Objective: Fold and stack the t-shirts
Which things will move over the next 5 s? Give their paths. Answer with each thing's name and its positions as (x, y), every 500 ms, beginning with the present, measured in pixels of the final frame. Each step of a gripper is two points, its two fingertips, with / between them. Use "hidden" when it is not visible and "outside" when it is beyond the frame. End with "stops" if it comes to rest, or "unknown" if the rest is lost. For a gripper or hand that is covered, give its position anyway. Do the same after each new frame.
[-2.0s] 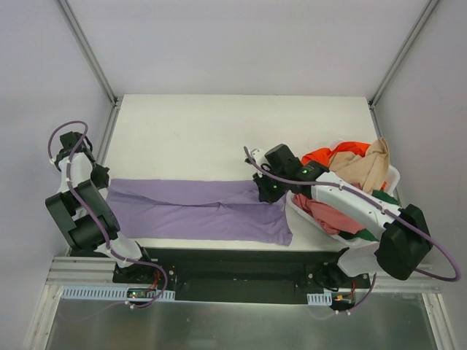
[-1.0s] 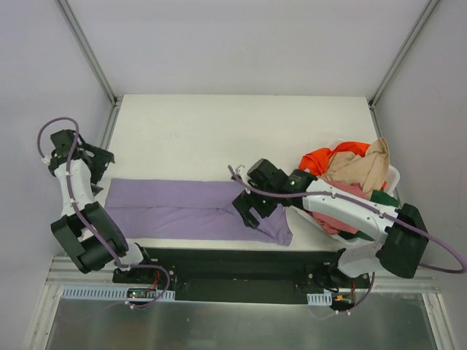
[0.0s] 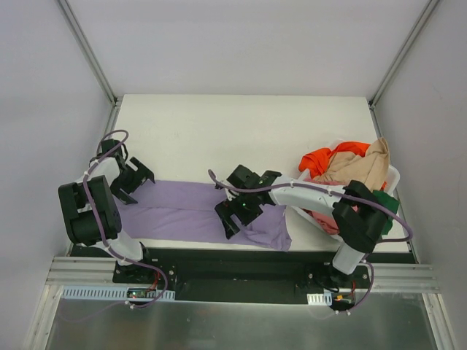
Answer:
purple t-shirt: (198, 213) (198, 213) (198, 214) (199, 212) (200, 205) (200, 191) (200, 191) (199, 190) (212, 182) (227, 171) (227, 171)
robot's left gripper: (136, 200)/(153, 182) (136, 200)/(153, 182) (136, 200)/(153, 182) (137, 200)/(153, 182) (135, 201)/(152, 182) (154, 215)/(170, 196) (162, 207)/(180, 191) (176, 225)/(199, 215) (204, 217)/(227, 209) (238, 198)/(260, 191) (183, 205)/(206, 196)
robot's right gripper: (228, 238)/(244, 225) (224, 244)/(240, 227) (227, 249)/(246, 237) (229, 242)/(250, 233) (237, 199)/(259, 201) (236, 144)/(254, 147) (238, 146)/(259, 144) (221, 185)/(242, 183) (230, 157)/(249, 160) (241, 137)/(259, 139) (241, 182)/(260, 170)

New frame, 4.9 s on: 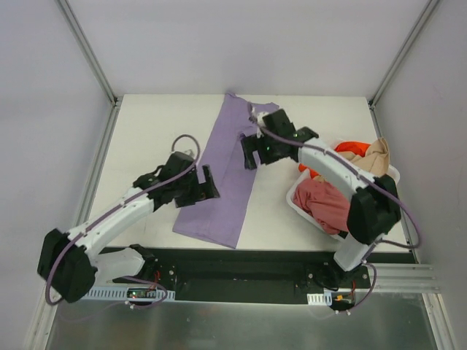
purple t-shirt: (227, 171) (227, 171) (227, 171) (227, 171) (227, 179) (230, 177) (232, 168) (233, 163) stops
robot's left gripper: (195, 201)/(219, 194) (171, 228)/(190, 219) (174, 229)/(182, 225) (180, 226)/(180, 226) (170, 225)/(171, 225) (177, 205)/(178, 205) (196, 167)/(196, 166) (204, 153)/(205, 153) (205, 155)/(207, 154) (184, 159)/(206, 148) (174, 197)/(194, 187)
robot's right gripper: (246, 166)/(266, 159) (225, 246)/(234, 222) (224, 250)/(230, 233) (226, 240)/(227, 238) (217, 255)/(217, 255) (223, 238)/(223, 238) (245, 194)/(245, 193) (252, 173)/(252, 173) (252, 173)/(255, 171) (258, 167)/(278, 157) (231, 218)/(245, 199)

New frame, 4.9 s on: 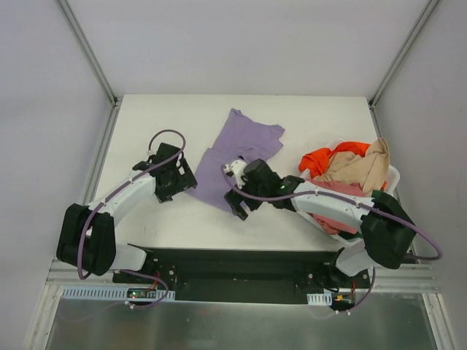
purple t-shirt: (234, 162) (234, 162) (236, 163) (224, 186) (215, 203) (219, 202) (222, 200) (223, 198) stops
robot's left gripper: (172, 197)/(194, 186) (184, 198)/(193, 193) (191, 192)/(191, 192) (171, 193)/(172, 192) (162, 187)/(162, 187) (191, 166)/(192, 165) (207, 157)/(208, 157) (207, 159)/(220, 154) (204, 160)/(226, 152) (195, 198)/(217, 189) (192, 208)/(214, 198)
robot's right gripper: (234, 212)/(249, 194) (230, 223)/(240, 207) (238, 214)/(239, 212) (214, 236)/(214, 236) (209, 239)/(209, 239) (243, 212)/(243, 212) (257, 197)/(257, 197) (261, 196)/(268, 195) (240, 195)/(258, 189) (230, 197)/(249, 194) (234, 180)/(255, 174)

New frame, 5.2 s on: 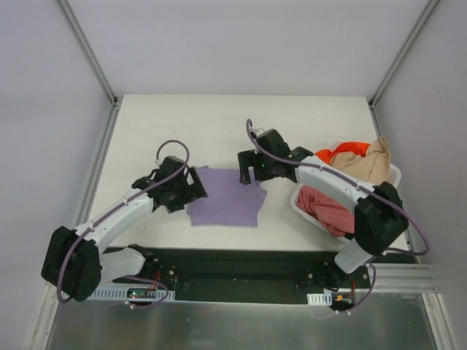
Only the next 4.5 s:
purple t-shirt: (225, 197) (225, 197) (226, 186) (229, 166) (236, 133) (240, 118) stops
robot's left gripper: (184, 205)/(206, 194) (169, 211)/(191, 198) (177, 210)/(193, 202) (205, 171)/(205, 171) (218, 124)/(219, 124) (217, 121)/(219, 120) (206, 106)/(224, 94) (180, 144)/(202, 134) (172, 203)/(194, 194) (171, 205)/(193, 196)
robot's right gripper: (241, 181)/(263, 175) (240, 201)/(260, 199) (244, 195)/(245, 195) (250, 170)/(251, 170) (255, 129)/(257, 129) (257, 116)/(258, 117) (260, 101)/(276, 108) (253, 136)/(274, 135) (257, 203)/(278, 198) (260, 201)/(280, 196)

